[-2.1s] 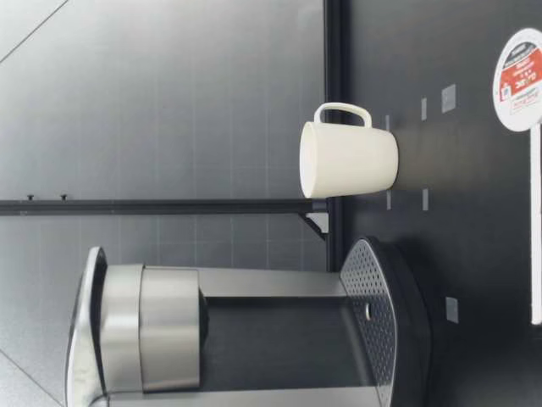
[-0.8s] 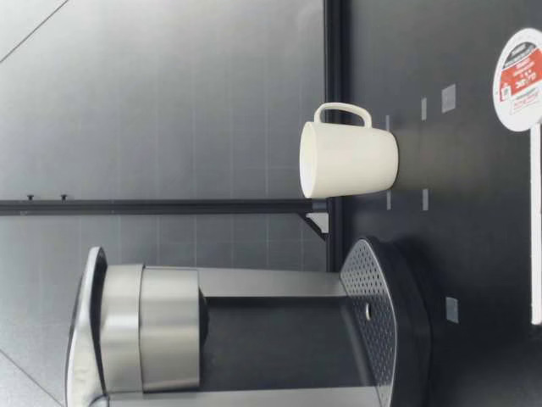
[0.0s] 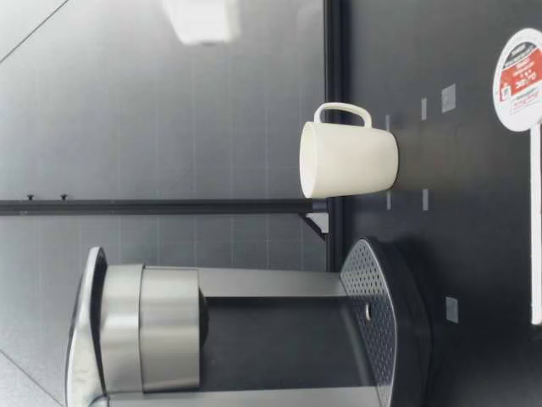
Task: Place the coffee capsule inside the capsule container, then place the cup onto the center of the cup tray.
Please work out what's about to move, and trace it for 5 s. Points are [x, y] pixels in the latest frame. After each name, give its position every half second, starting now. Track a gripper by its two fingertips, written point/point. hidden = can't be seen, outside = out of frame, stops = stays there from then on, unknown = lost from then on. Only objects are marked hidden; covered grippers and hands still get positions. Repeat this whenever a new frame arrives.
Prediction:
white coffee capsule with red label: [521, 81] [521, 81] [521, 81] [520, 85] [504, 96] [431, 108] [375, 83] [395, 61] [391, 64] [385, 67] [382, 70]
robot's left gripper: outside outside outside outside outside outside [61, 336]/[60, 337] [51, 308]/[59, 306] [83, 317]/[94, 315] [99, 319]/[109, 317] [95, 321]/[105, 319]
robot's right gripper: outside outside/[481, 48] outside/[476, 84] outside/[469, 97] [532, 69]/[475, 98] [340, 94]/[332, 108] [315, 59]/[319, 75] [341, 35]/[339, 55] [338, 35]/[337, 55] [330, 40]/[331, 60] [328, 41]/[329, 61]

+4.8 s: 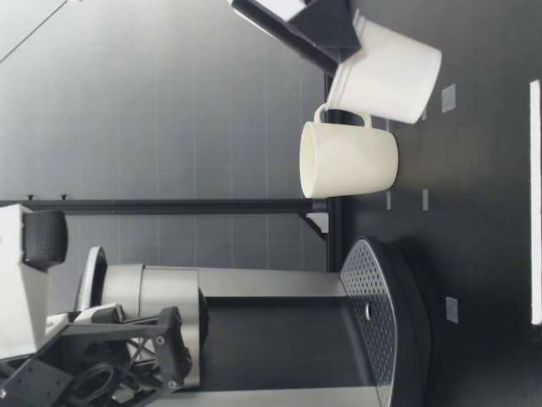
white coffee capsule with red label: [383, 70] [381, 71] [375, 74] [350, 84] [286, 103] [187, 135] [85, 177] [44, 220] [64, 260] [83, 278] [93, 284]
silver coffee machine lid with handle: [104, 329] [96, 329] [76, 331] [67, 333] [54, 337] [50, 338] stops
robot's left gripper: [102, 321]/[112, 319] [68, 323]/[78, 321] outside outside outside outside outside outside stops
robot's right gripper: [329, 40]/[330, 60] [326, 42]/[327, 62] [319, 46]/[322, 65] [292, 54]/[301, 74] [227, 63]/[249, 84] [170, 72]/[201, 96] outside/[27, 148] outside/[4, 186] [33, 252]/[35, 229] [54, 269]/[54, 245] [71, 281]/[69, 256]

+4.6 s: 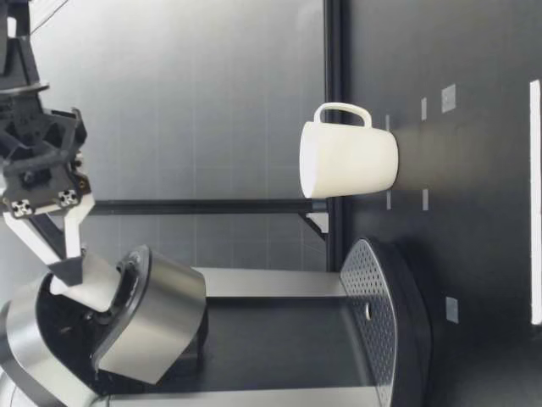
white coffee capsule with red label: [86, 281] [95, 285] [104, 290] [106, 291] [106, 291] [106, 291] [106, 291] hidden hidden hidden hidden
silver coffee machine lid with handle: [47, 339] [47, 339] [47, 339] [47, 339] [47, 339] [47, 339] [52, 338] [72, 333] [87, 331] [98, 330] [102, 329]
robot's left gripper: outside outside outside outside outside outside outside outside [19, 358]/[17, 355] [54, 333]/[52, 329] outside
robot's right gripper: [59, 271]/[59, 247] [76, 283]/[74, 258] [80, 300]/[75, 262] [72, 301]/[69, 262] [33, 270]/[43, 234] outside outside outside outside outside outside

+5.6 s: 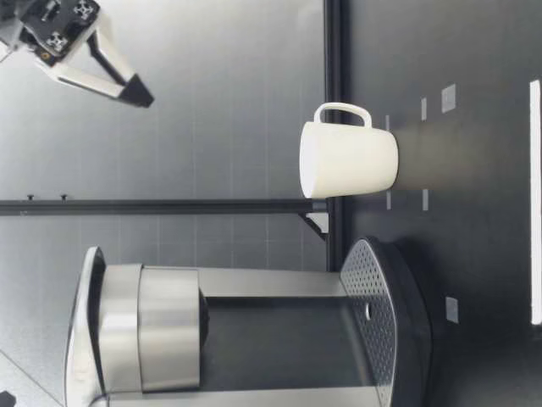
cream mug: [347, 155] [347, 155] [347, 155] [347, 155] [347, 155] [347, 155] [347, 157] [339, 166] [325, 191] [321, 225] [317, 259]
robot's right gripper: [139, 98]/[130, 98] [225, 95]/[220, 107] [269, 109]/[255, 120] [301, 104]/[285, 115] [323, 106]/[306, 115] [335, 112]/[318, 121] [331, 119]/[326, 121] [332, 120]/[330, 122] [300, 158]/[298, 159] [295, 204]/[294, 204] [302, 224]/[300, 223]

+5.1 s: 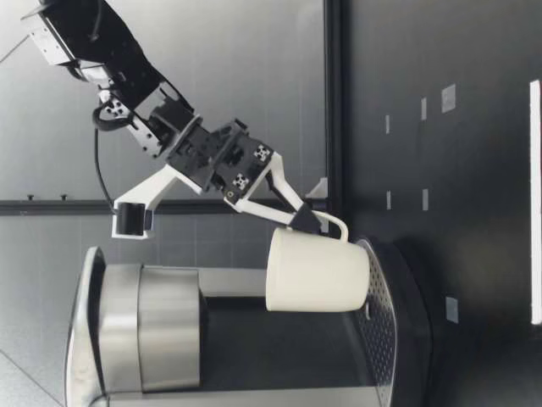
cream mug: [317, 266] [320, 275] [324, 284] [327, 293] stops
robot's left gripper: outside outside outside outside outside outside [24, 344]/[24, 339] [45, 334]/[46, 329] [53, 337]/[54, 332] [65, 338]/[66, 333] [76, 336]/[77, 332]
robot's right gripper: [303, 225]/[301, 225] [307, 240]/[305, 240] [311, 244]/[308, 243] [316, 254]/[302, 251] [309, 240]/[296, 237] [269, 165]/[263, 162] [239, 124]/[244, 125] [234, 125]/[238, 126] [234, 125]/[238, 126] [239, 126]/[242, 127] [246, 126]/[249, 127]

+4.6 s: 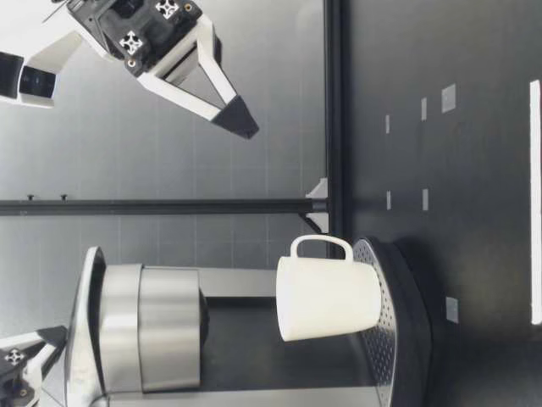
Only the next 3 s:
robot's left gripper: [69, 339]/[70, 334] [75, 335]/[76, 330] [72, 327]/[73, 322] [46, 329]/[47, 324] [57, 313]/[58, 309] [63, 309]/[64, 305] [76, 308]/[78, 304]
robot's right gripper: [239, 127]/[242, 127] [248, 127]/[250, 128] [247, 129]/[249, 129] [248, 128]/[249, 129] [246, 130]/[247, 130] [251, 127]/[252, 127] [253, 126]/[254, 126]

